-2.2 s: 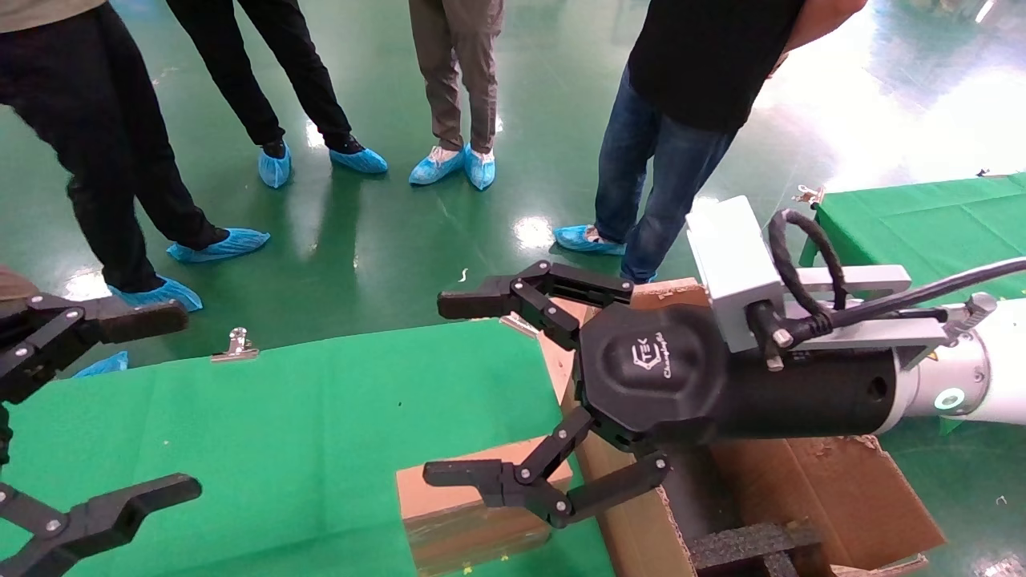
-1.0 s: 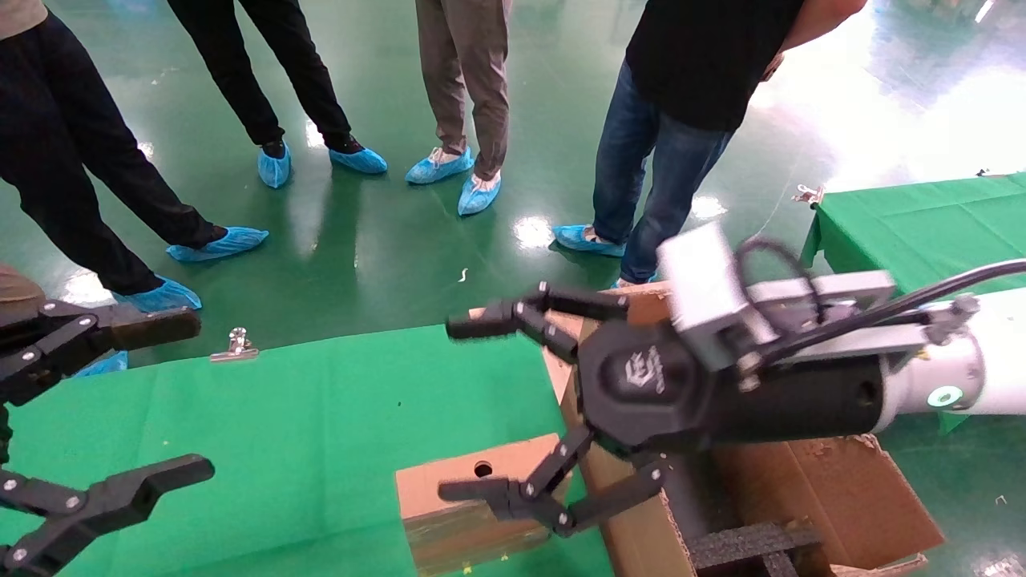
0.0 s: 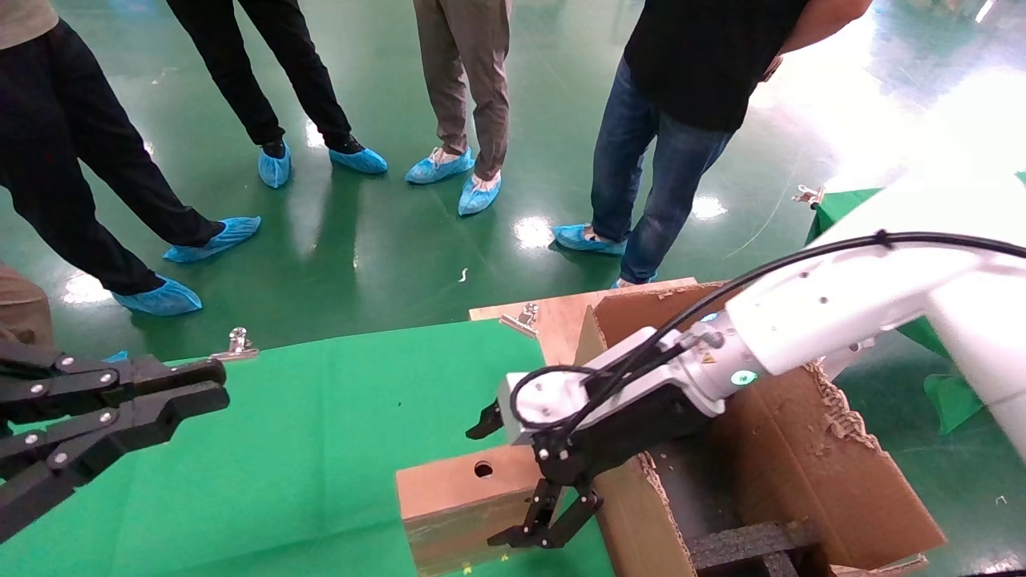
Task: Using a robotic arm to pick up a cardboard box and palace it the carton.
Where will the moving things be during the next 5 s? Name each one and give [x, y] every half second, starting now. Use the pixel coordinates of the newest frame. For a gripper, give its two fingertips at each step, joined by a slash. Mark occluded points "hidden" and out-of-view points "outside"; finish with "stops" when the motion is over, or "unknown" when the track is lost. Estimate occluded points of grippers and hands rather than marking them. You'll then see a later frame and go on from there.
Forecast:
small brown cardboard box: [483, 506] [483, 506] [483, 506] [484, 509] [483, 516] [491, 449] [502, 363] [513, 277] [664, 278] [777, 346] [803, 369]
robot's left gripper: [105, 421]/[102, 394] [105, 411]/[104, 403] [105, 411]/[104, 403] [104, 427]/[100, 389] [91, 465]/[83, 363] [70, 498]/[61, 346] [65, 505]/[56, 343] stops
robot's right gripper: [495, 532]/[475, 449] [512, 527]/[481, 454] [523, 535]/[487, 466] [519, 532]/[487, 470] [509, 522]/[489, 483] [500, 490]/[491, 471] [501, 337]/[495, 319] [538, 258]/[534, 240] [677, 252]/[675, 234] [796, 324]/[796, 307] [811, 350]/[811, 333]

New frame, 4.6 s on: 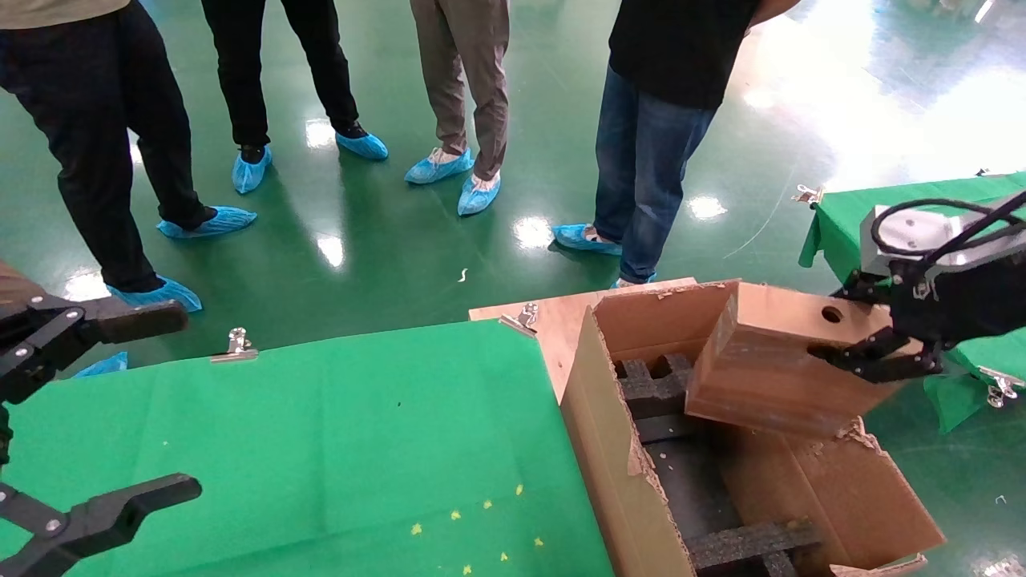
small brown cardboard box: [797, 362] [804, 370] [812, 378] [819, 386] [811, 403] [805, 410] [801, 416] [794, 428] [786, 439] [778, 447] [773, 452]
robot's right gripper: [805, 336]/[805, 319] [810, 349]/[810, 332] [809, 351]/[815, 337] [828, 366]/[841, 358] [820, 377]/[835, 373] [809, 381]/[824, 378] [806, 391]/[821, 388] [800, 406]/[814, 403] [794, 424]/[807, 421] [783, 434]/[794, 432] [768, 445]/[778, 442]

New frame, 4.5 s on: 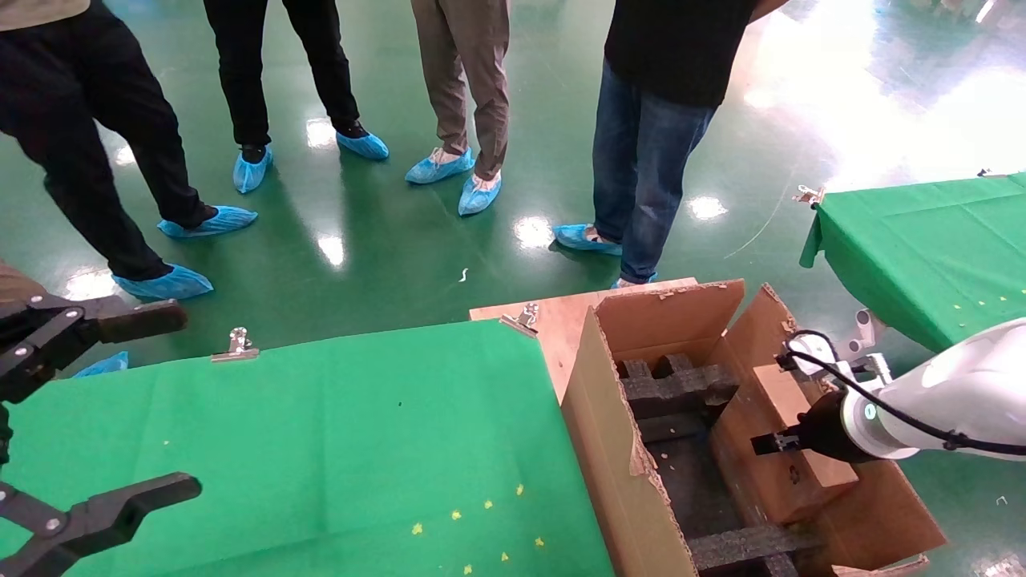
small brown cardboard box: [778, 447] [773, 452] [768, 457] [762, 462] [751, 465] [740, 468] stops
robot's right gripper: [783, 434]/[794, 432] [768, 445]/[778, 442] [765, 458]/[773, 456] [764, 458]/[774, 455] [760, 443]/[784, 435] [732, 374]/[778, 360] [681, 272]/[734, 251] [659, 262]/[711, 239] [599, 306]/[644, 274] [522, 360]/[557, 312] [456, 412]/[479, 335]

